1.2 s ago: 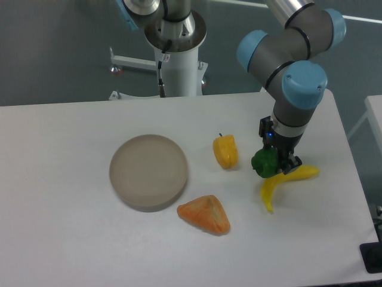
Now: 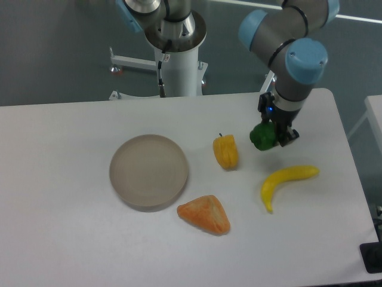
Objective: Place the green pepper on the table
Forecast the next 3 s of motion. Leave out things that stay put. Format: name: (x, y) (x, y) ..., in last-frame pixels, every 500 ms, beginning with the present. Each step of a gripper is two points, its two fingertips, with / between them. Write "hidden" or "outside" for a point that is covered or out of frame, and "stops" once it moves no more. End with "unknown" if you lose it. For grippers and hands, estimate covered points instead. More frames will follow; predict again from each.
green pepper: (264, 136) (234, 115) (228, 115) (231, 118) (234, 120) stops
gripper: (273, 137)/(273, 137) (239, 114)/(239, 114) (235, 118)/(232, 112) (251, 126)/(237, 103) (277, 137)/(260, 112) (274, 175)/(256, 147) (266, 185)/(247, 158)

